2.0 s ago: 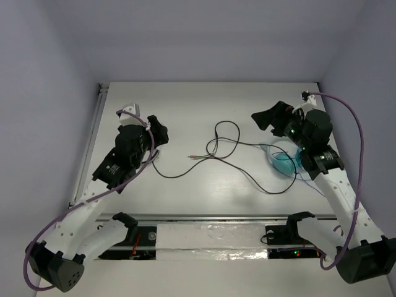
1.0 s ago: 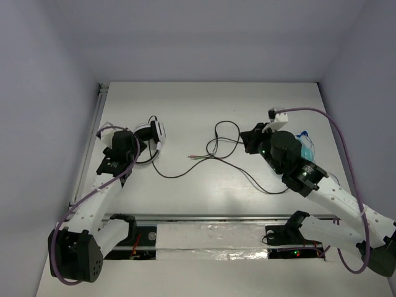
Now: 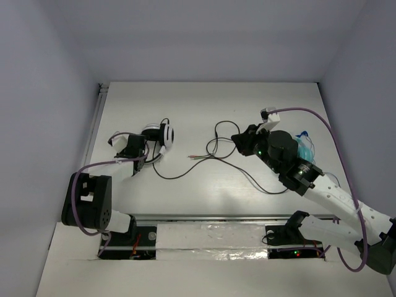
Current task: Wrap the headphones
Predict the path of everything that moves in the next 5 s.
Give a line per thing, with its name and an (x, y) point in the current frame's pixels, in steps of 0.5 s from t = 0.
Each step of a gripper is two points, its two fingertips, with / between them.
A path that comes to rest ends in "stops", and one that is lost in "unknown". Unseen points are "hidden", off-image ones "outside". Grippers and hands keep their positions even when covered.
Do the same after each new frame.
white and black wired headphones: (154, 142) (163, 143) (173, 121) (179, 118) (181, 114) (180, 106) (181, 103) (184, 124) (182, 113) (173, 109) (182, 131)
robot's left gripper: (135, 162)/(139, 158) (140, 158)/(142, 156) (145, 119)/(147, 118) (152, 118)/(154, 117) (155, 108)/(157, 107) (153, 97)/(155, 97) (151, 96)/(153, 95) (162, 121)/(163, 121) (164, 116)/(165, 115) (150, 120)/(151, 118) (155, 134)/(157, 133)
robot's right gripper: (232, 135)/(234, 135) (231, 135)/(231, 135) (219, 143)/(221, 142) (203, 146)/(213, 142) (190, 140)/(200, 136) (187, 141)/(192, 138) (196, 160)/(196, 160) (211, 129)/(211, 129) (186, 152)/(186, 152) (176, 188)/(176, 188) (188, 193)/(188, 193)

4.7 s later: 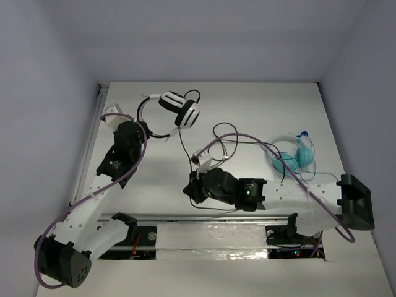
white and black wired headphones: (170, 114) (192, 147) (200, 164) (202, 172) (200, 168) (201, 159) (197, 134) (185, 112) (174, 107) (179, 128) (195, 154)
robot's left gripper: (143, 124)/(145, 122) (164, 145)/(167, 145) (174, 153)/(176, 153) (178, 155)/(180, 156) (174, 151)/(177, 152) (178, 143)/(180, 144) (170, 121)/(172, 121) (159, 110)/(161, 109) (143, 113)/(145, 111) (146, 132)/(149, 131) (168, 151)/(171, 151)
robot's right gripper: (183, 190)/(183, 190) (194, 185)/(194, 185) (213, 170)/(213, 170) (230, 152)/(230, 152) (231, 146)/(239, 144) (209, 154)/(216, 152) (203, 165)/(208, 162) (195, 184)/(201, 182) (186, 209)/(187, 208) (190, 212)/(190, 212) (201, 199)/(201, 199)

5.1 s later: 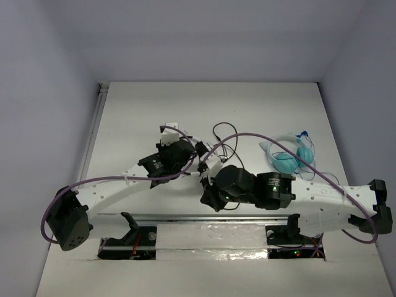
white and black wired headphones: (197, 158) (205, 166) (208, 174) (208, 172) (207, 154) (205, 131) (198, 121) (188, 120) (184, 126) (194, 142) (201, 158)
robot's left gripper: (169, 152)/(172, 152) (177, 157)/(180, 157) (183, 169)/(185, 170) (185, 162)/(187, 163) (186, 143)/(188, 144) (179, 117)/(181, 117) (164, 104)/(166, 103) (153, 114)/(156, 113) (152, 128)/(155, 127) (162, 137)/(165, 137) (169, 154)/(171, 154)
robot's right gripper: (200, 200)/(200, 200) (206, 186)/(206, 186) (217, 152)/(217, 152) (233, 139)/(235, 139) (215, 153)/(217, 153) (199, 161)/(201, 160) (185, 189)/(187, 188) (187, 217)/(187, 217) (189, 212)/(189, 212) (198, 196)/(198, 196) (208, 178)/(208, 178)

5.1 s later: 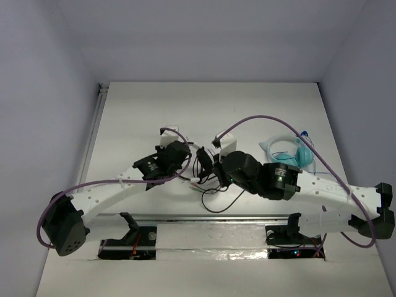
white and black wired headphones: (203, 163) (204, 173) (205, 170) (202, 164) (206, 152) (208, 126) (200, 111) (185, 111) (181, 134) (191, 152) (204, 172)
robot's left gripper: (170, 157)/(173, 157) (174, 163)/(177, 163) (182, 156)/(184, 156) (177, 147)/(180, 148) (182, 136)/(184, 137) (180, 111)/(182, 111) (168, 97)/(170, 96) (146, 105)/(149, 104) (144, 126)/(147, 126) (162, 139)/(165, 139) (182, 155)/(184, 156)
robot's right gripper: (213, 169)/(213, 169) (221, 149)/(221, 149) (229, 141)/(233, 140) (224, 145)/(226, 145) (211, 152)/(214, 151) (198, 165)/(200, 165) (183, 191)/(186, 189) (179, 227)/(179, 227) (184, 211)/(184, 211) (199, 183)/(199, 183) (208, 163)/(208, 163)

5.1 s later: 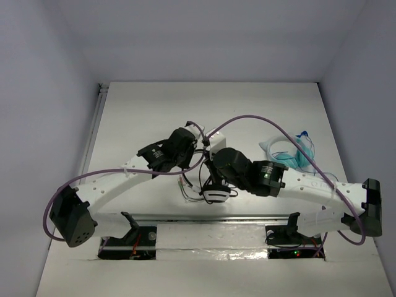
white and black wired headphones: (208, 177) (213, 181) (214, 184) (212, 170) (212, 148) (212, 130) (211, 120) (198, 106) (195, 126) (202, 157) (208, 173)
robot's left gripper: (187, 158)/(189, 159) (193, 161)/(195, 163) (197, 167)/(199, 168) (193, 150)/(195, 151) (188, 126)/(190, 127) (187, 111)/(189, 112) (185, 106)/(188, 106) (166, 104)/(168, 104) (159, 122)/(162, 121) (174, 155)/(176, 155) (181, 166)/(184, 166)
robot's right gripper: (207, 164)/(207, 164) (221, 153)/(221, 153) (229, 147)/(229, 147) (226, 151)/(227, 151) (204, 155)/(207, 154) (193, 160)/(195, 159) (187, 163)/(188, 163) (180, 191)/(180, 191) (196, 196)/(196, 196) (211, 177)/(211, 177) (230, 157)/(230, 157)

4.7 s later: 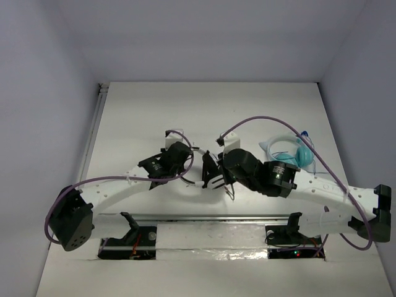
white and black wired headphones: (205, 169) (210, 177) (210, 172) (206, 167) (206, 163) (210, 159) (213, 153) (214, 147) (210, 135) (208, 139) (207, 141)
robot's left gripper: (177, 162)/(179, 162) (184, 167)/(187, 167) (185, 158)/(187, 159) (180, 150)/(182, 151) (184, 146)/(186, 147) (188, 141)/(190, 142) (190, 137)/(192, 138) (192, 130)/(194, 131) (181, 124)/(184, 124) (179, 137)/(182, 136) (177, 141)/(179, 140)
robot's right gripper: (220, 168)/(220, 168) (231, 151)/(233, 150) (227, 147)/(229, 147) (229, 148)/(231, 147) (224, 146)/(228, 145) (212, 151)/(216, 149) (207, 151)/(211, 149) (207, 152)/(209, 151) (211, 164)/(211, 164) (204, 188)/(204, 188) (204, 193)/(207, 196)

